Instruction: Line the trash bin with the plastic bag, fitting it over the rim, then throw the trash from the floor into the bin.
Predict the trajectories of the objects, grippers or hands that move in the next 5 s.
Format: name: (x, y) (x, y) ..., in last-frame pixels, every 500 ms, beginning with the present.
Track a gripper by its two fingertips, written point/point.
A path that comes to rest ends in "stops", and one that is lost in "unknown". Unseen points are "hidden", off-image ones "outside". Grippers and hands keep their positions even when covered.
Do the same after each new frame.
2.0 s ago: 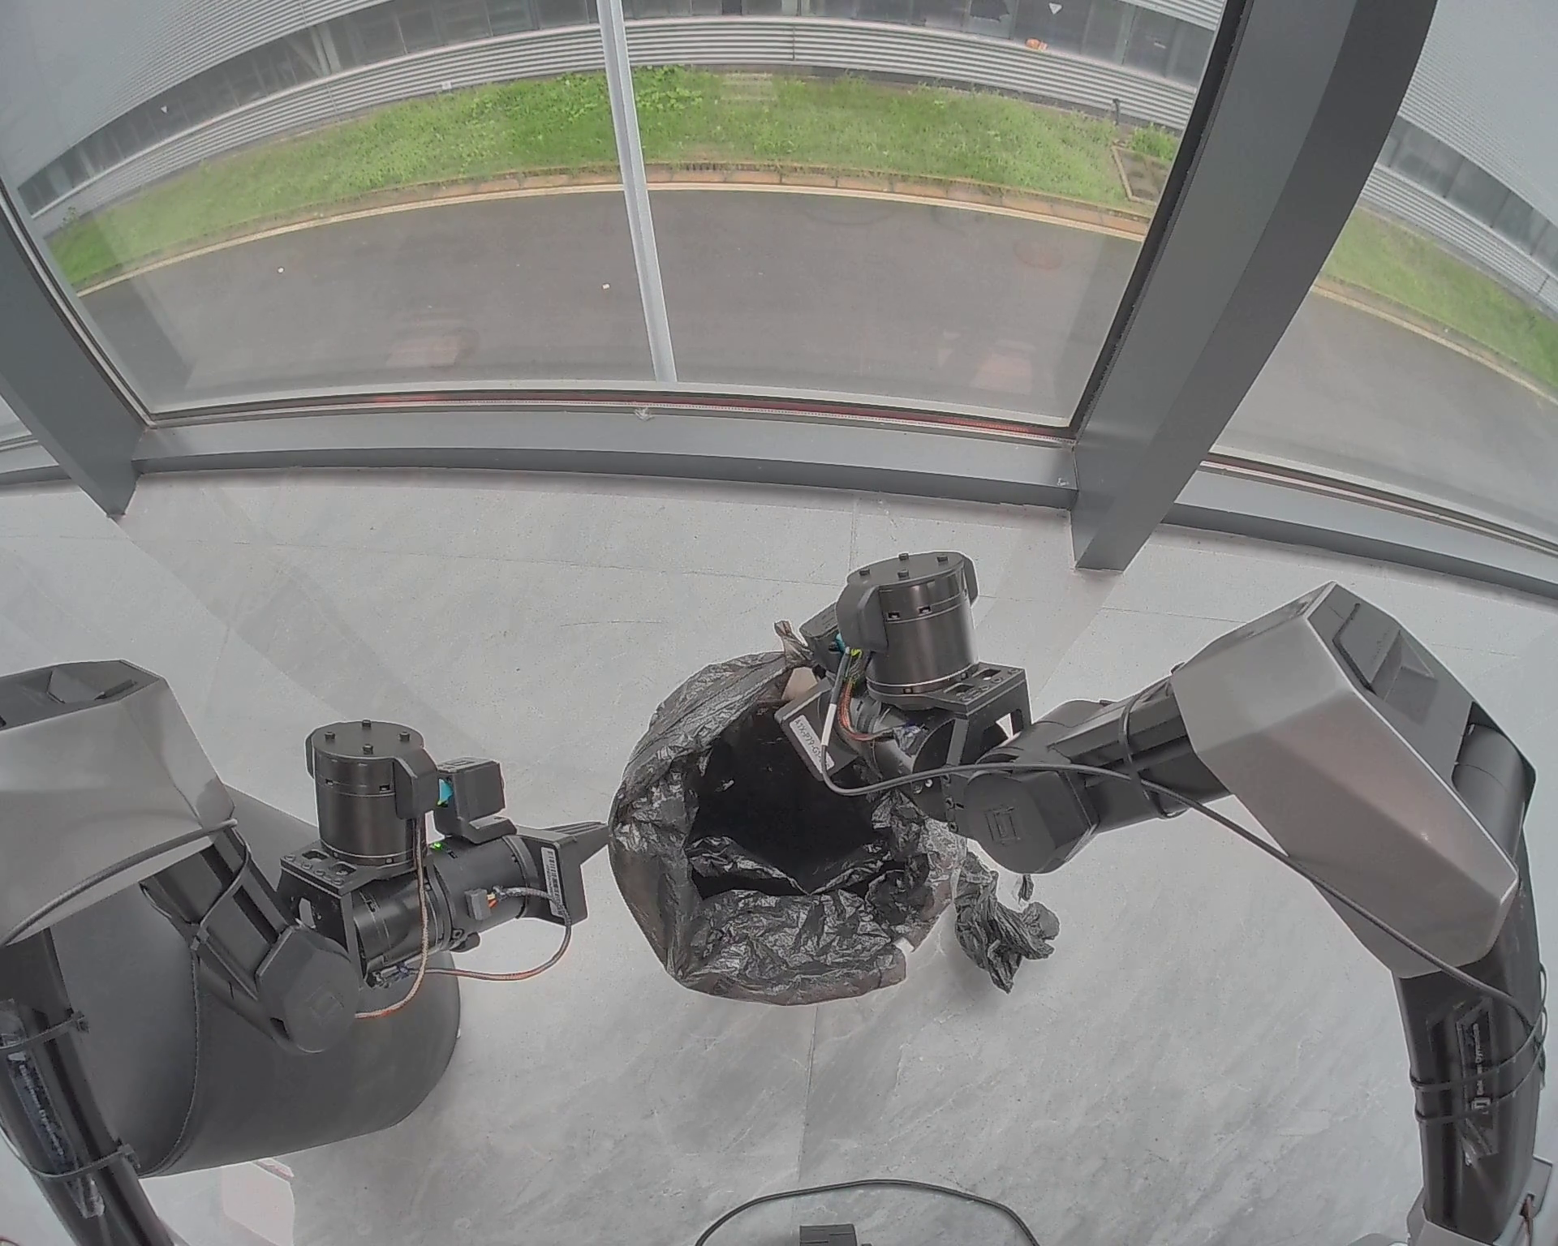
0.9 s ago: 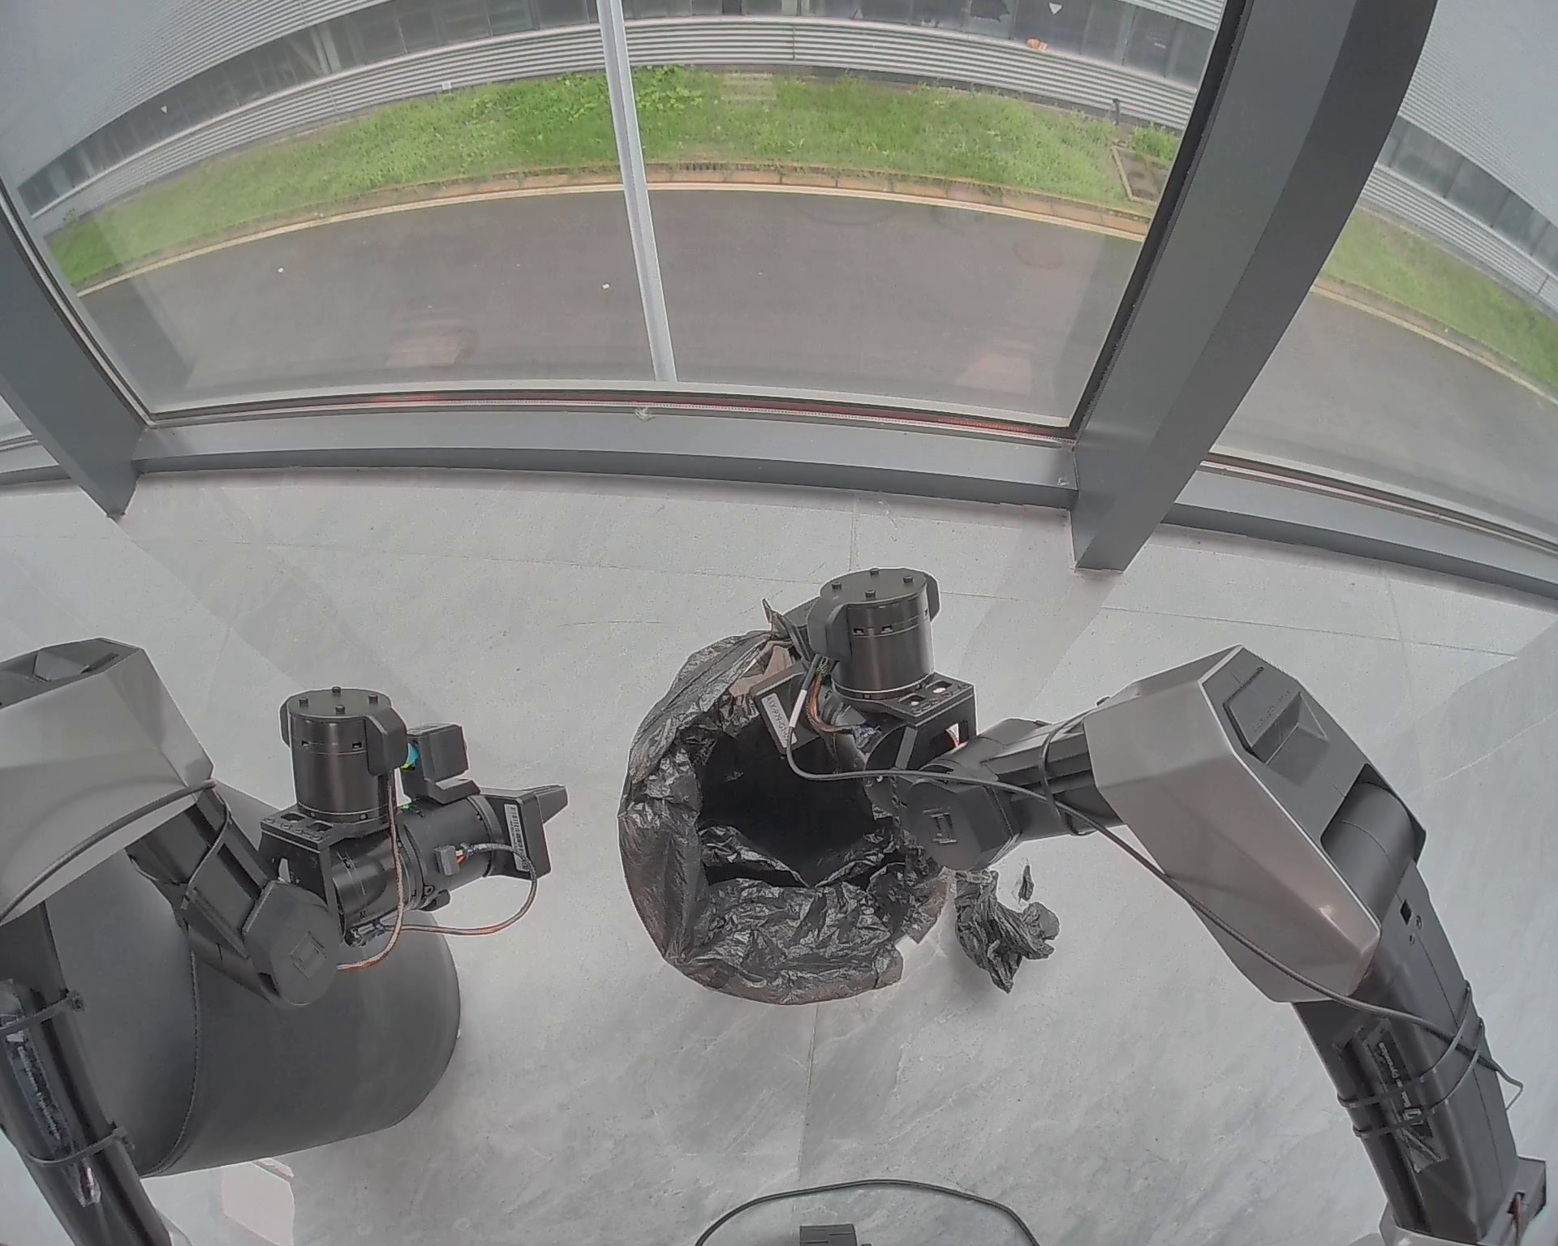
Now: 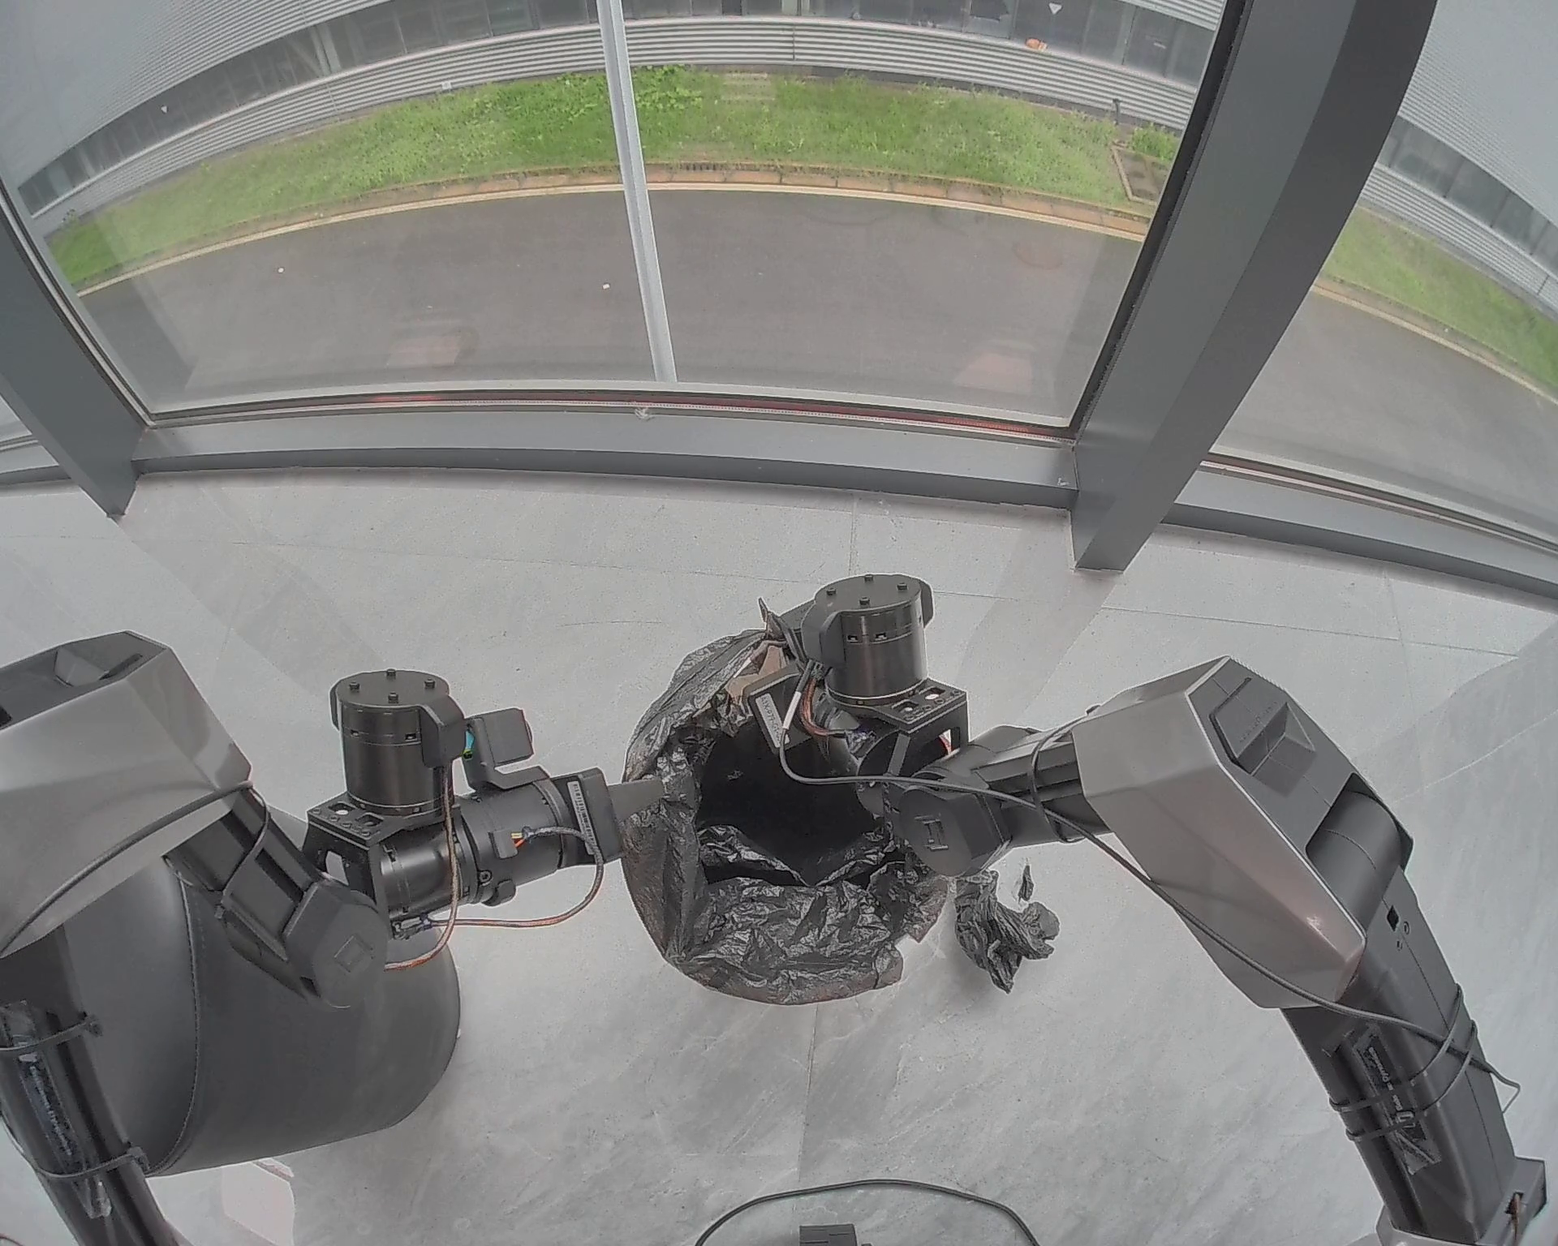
black plastic bin liner: (786, 820) (786, 820) (786, 820) (786, 820) (784, 819) (779, 817) (775, 814) (773, 810) (777, 830) (784, 857) (784, 857)
robot's left gripper: (659, 791)/(663, 791) (648, 799)/(652, 798) (610, 801)/(681, 791) (517, 779)/(631, 800) (527, 768)/(640, 788) (507, 764)/(618, 784) (503, 771)/(613, 789) (505, 781)/(614, 799) (502, 809)/(610, 821) (500, 806)/(607, 803) (447, 867)/(543, 834)
robot's right gripper: (792, 647)/(797, 645) (795, 643)/(799, 641) (793, 640)/(798, 638) (794, 639)/(799, 637) (795, 638)/(800, 636) (795, 636)/(800, 634) (749, 642)/(849, 607) (740, 620)/(859, 594) (746, 683)/(863, 647) (752, 637)/(875, 604) (806, 606)/(942, 604)

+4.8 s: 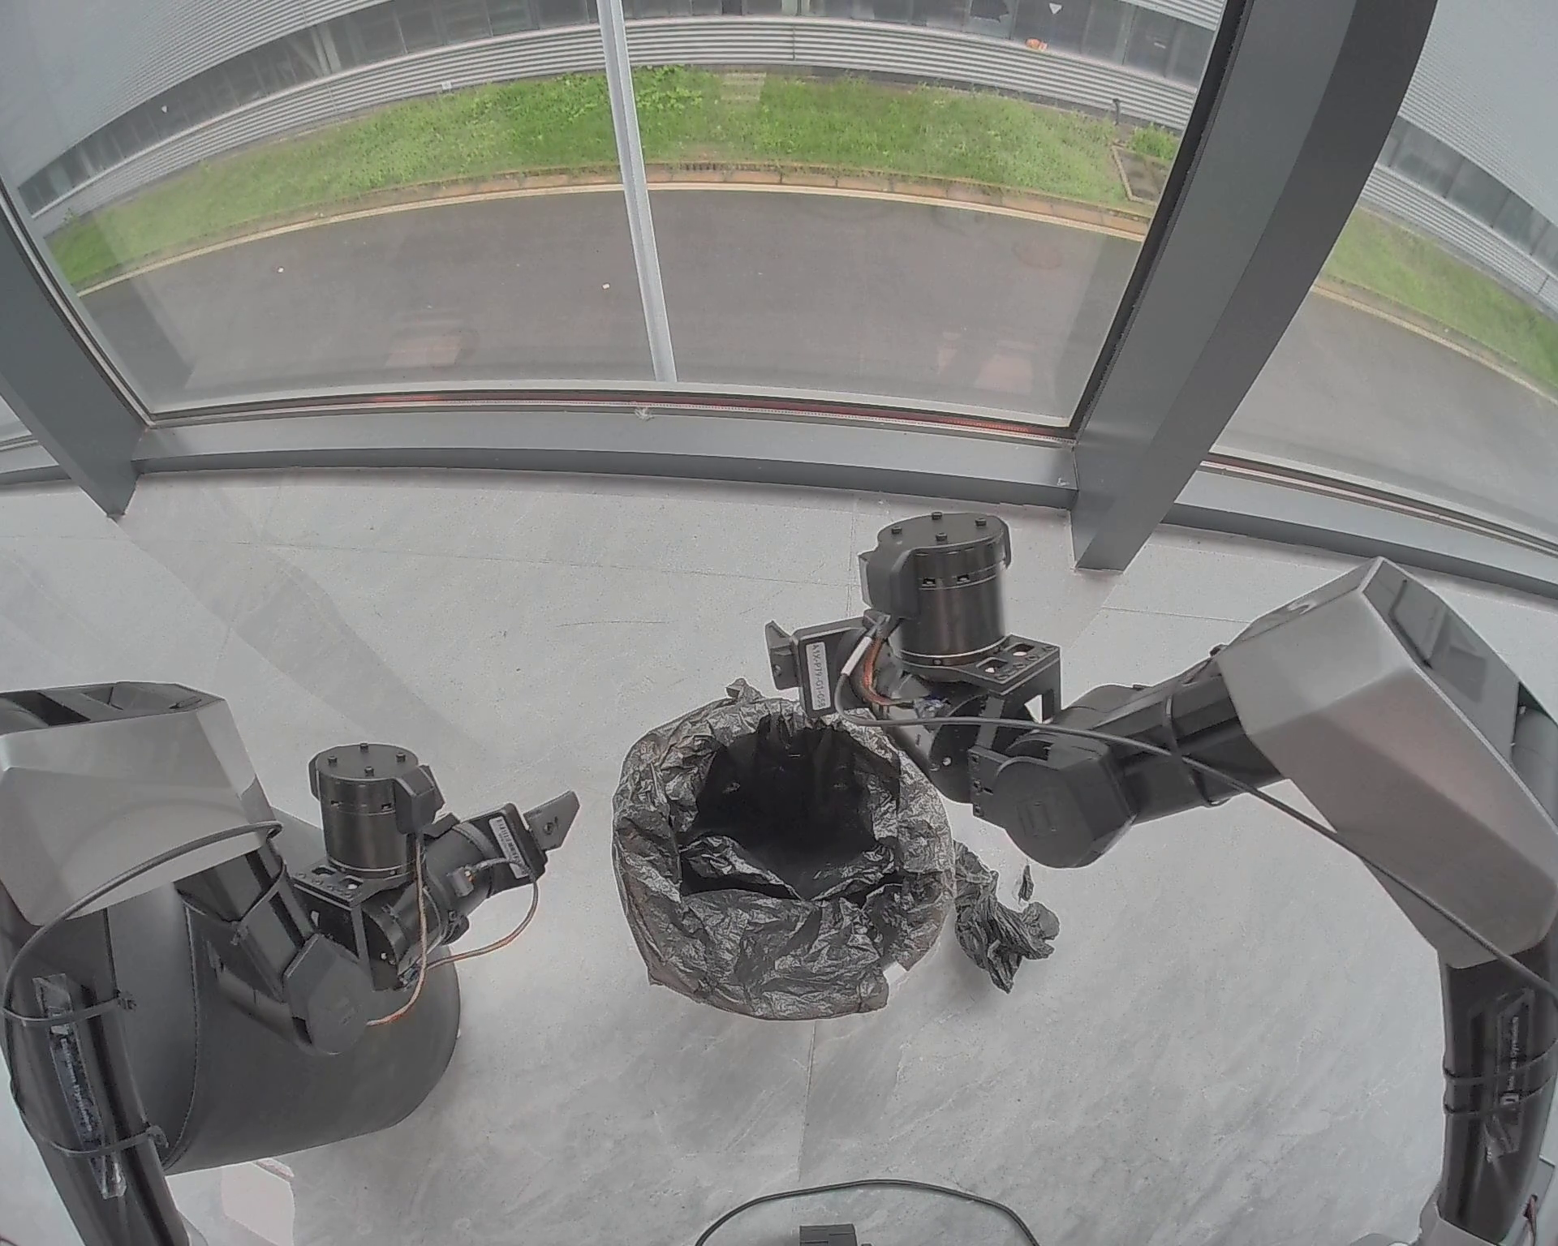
robot's left gripper: (476, 835)/(574, 803) (516, 890)/(628, 873) (649, 926)/(779, 939) (597, 901)/(720, 917) (587, 873)/(713, 885) (597, 785)/(738, 790) (482, 682)/(607, 668) (469, 686)/(590, 668) (480, 700)/(598, 683) (481, 711)/(597, 695) (454, 692)/(556, 666)
robot's right gripper: (779, 626)/(909, 602) (818, 564)/(954, 589) (913, 458)/(1020, 518) (934, 448)/(1037, 510) (910, 502)/(1015, 555) (915, 645)/(1028, 655) (936, 708)/(1042, 697) (959, 776)/(1050, 734) (956, 819)/(1041, 774) (928, 831)/(1014, 791) (913, 853)/(1001, 821)

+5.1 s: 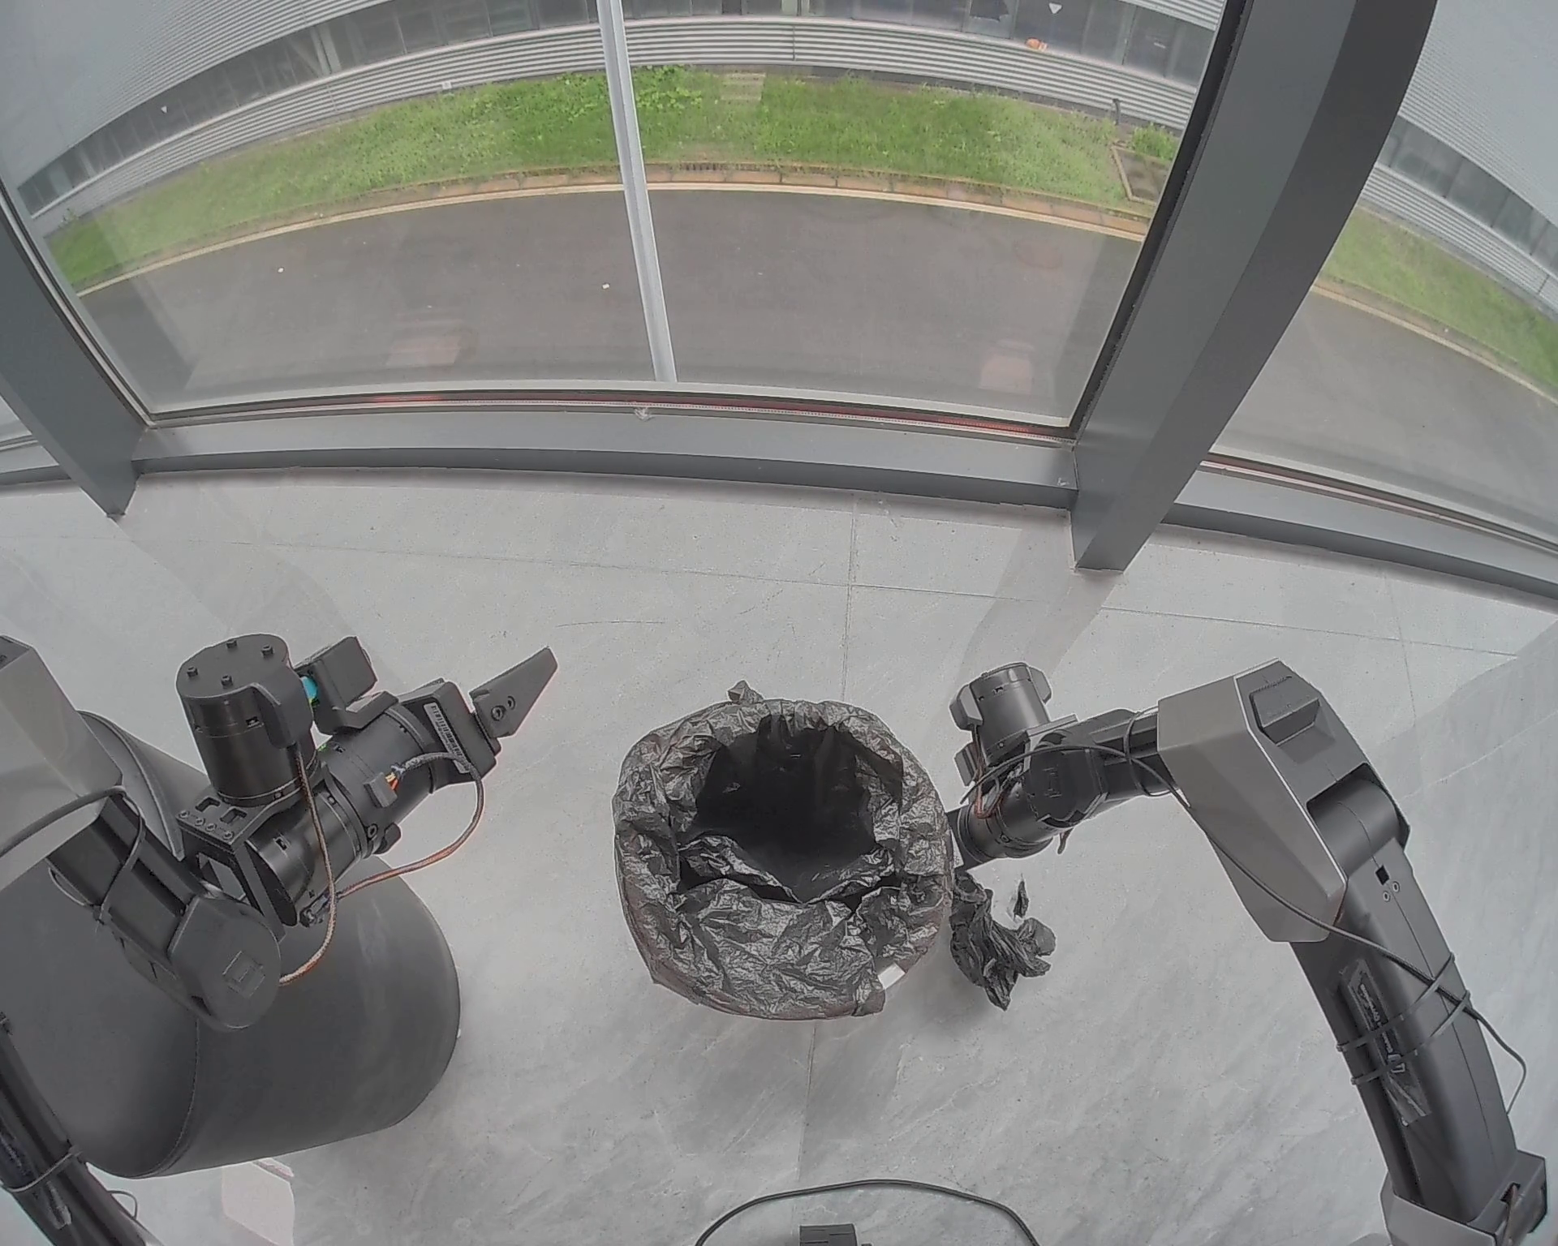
black plastic bin liner: (784, 857) (784, 857) (784, 857) (784, 857) (784, 857) (784, 857) (784, 857) (785, 859) (786, 860) (790, 869) (806, 905)
round trash bin: (784, 859) (784, 859) (784, 859) (784, 859) (784, 859) (784, 859) (784, 859) (785, 860) (786, 861) (790, 869) (806, 905)
crumpled plastic trash: (996, 927) (996, 930) (1009, 912) (1045, 834) (961, 856) (878, 878) (811, 898) (811, 909) (811, 921) (814, 937) (830, 972)
robot's left gripper: (451, 690)/(552, 663) (447, 688)/(547, 660) (444, 685)/(544, 657) (441, 672)/(543, 643) (428, 651)/(530, 620) (423, 648)/(525, 617) (423, 650)/(525, 619) (423, 650)/(526, 620) (424, 652)/(527, 622) stops
robot's right gripper: (915, 861)/(1002, 829) (927, 868)/(1011, 837) (977, 849)/(982, 848) (1067, 686)/(1073, 684) (935, 568)/(942, 566) (738, 696)/(745, 693) (752, 771)/(758, 769) (766, 824)/(772, 821) (713, 847)/(833, 798) (669, 897)/(789, 851) (750, 1000)/(853, 954)

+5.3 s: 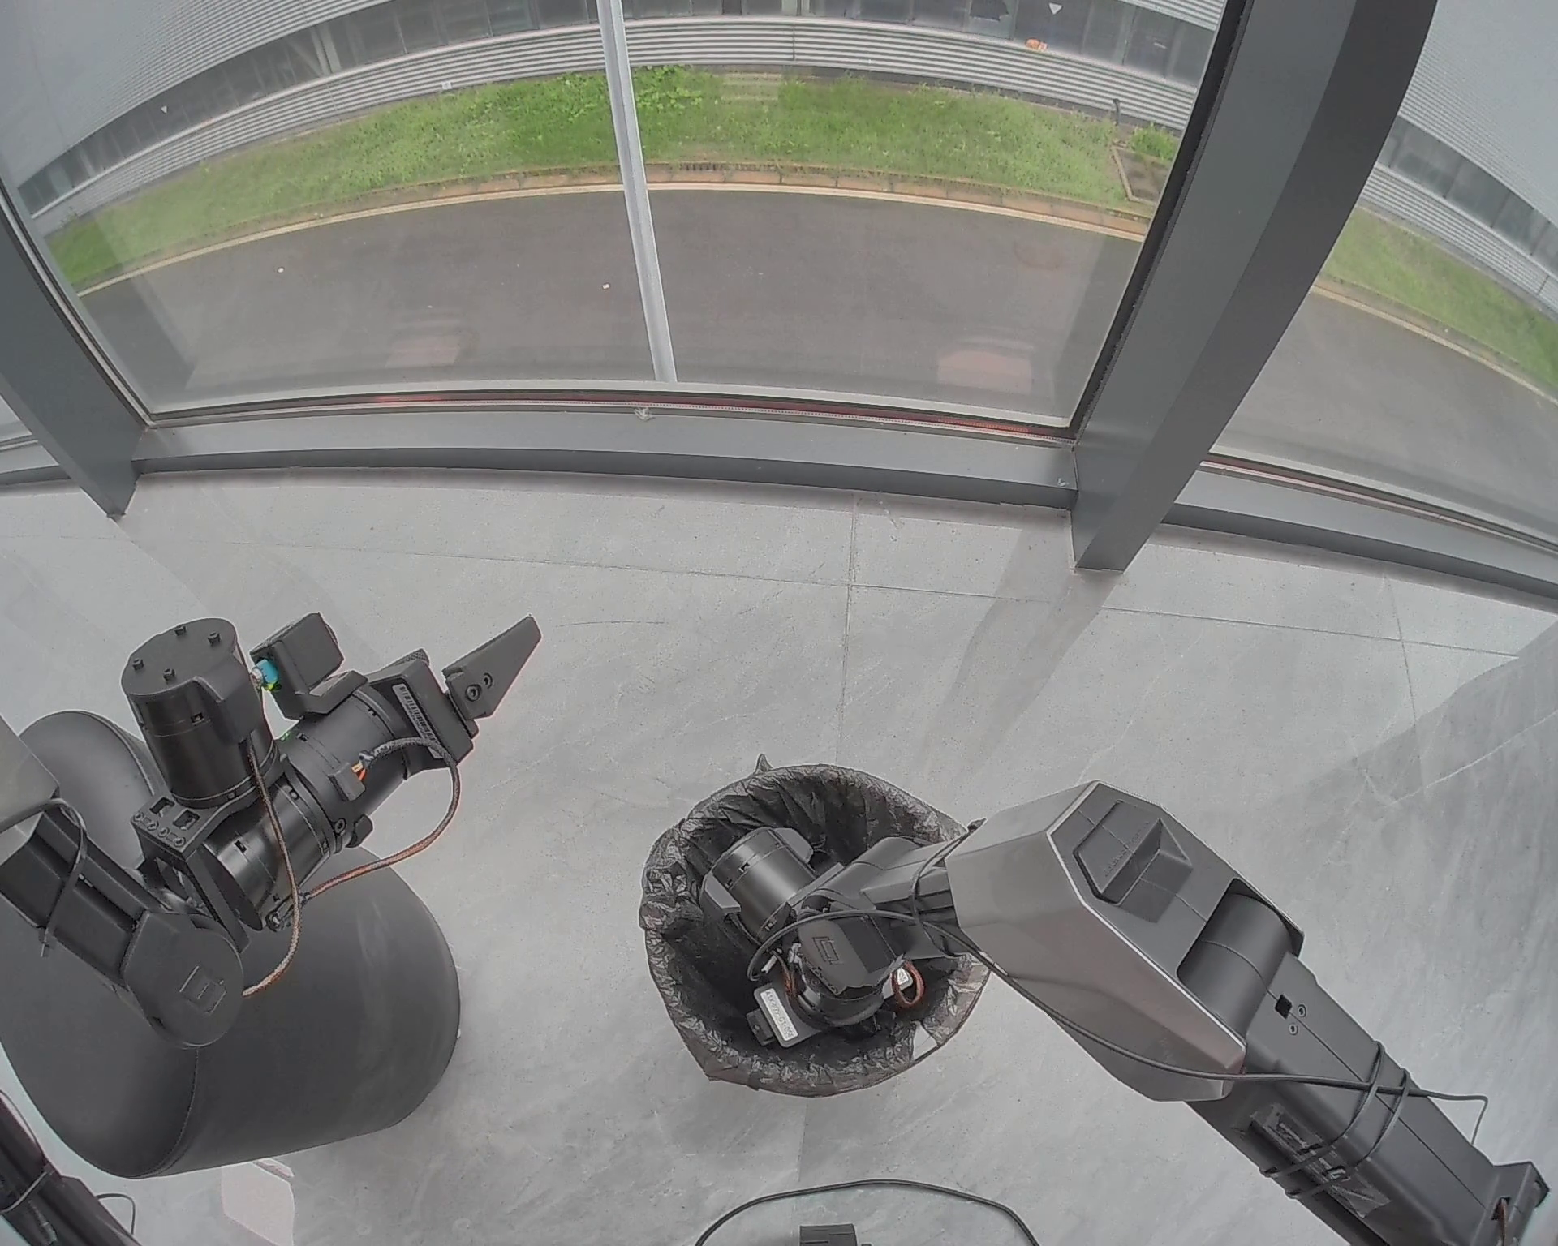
black plastic bin liner: (815, 927) (840, 986) (853, 1015) (848, 999) stops
round trash bin: (815, 927) (840, 983) (853, 1011) (848, 996) stops
crumpled plastic trash: (840, 993) (869, 1023) (881, 1030) (867, 1001) stops
robot's left gripper: (432, 662)/(535, 633) (432, 662)/(536, 634) (439, 664)/(543, 637) (438, 659)/(541, 633) (435, 656)/(539, 631) (438, 639)/(550, 625) (364, 681)/(510, 743) (219, 806)/(358, 893) (33, 967)/(146, 1027) (37, 1098)/(138, 1127) (44, 1067)/(131, 1086)
robot's right gripper: (776, 1025)/(876, 977) (851, 1096)/(943, 1029) (835, 1054)/(926, 981) (775, 967)/(872, 893) (790, 965)/(882, 871) (978, 988)/(1060, 849) (1272, 788)/(1414, 668) outside outside outside (1516, 1119)/outside

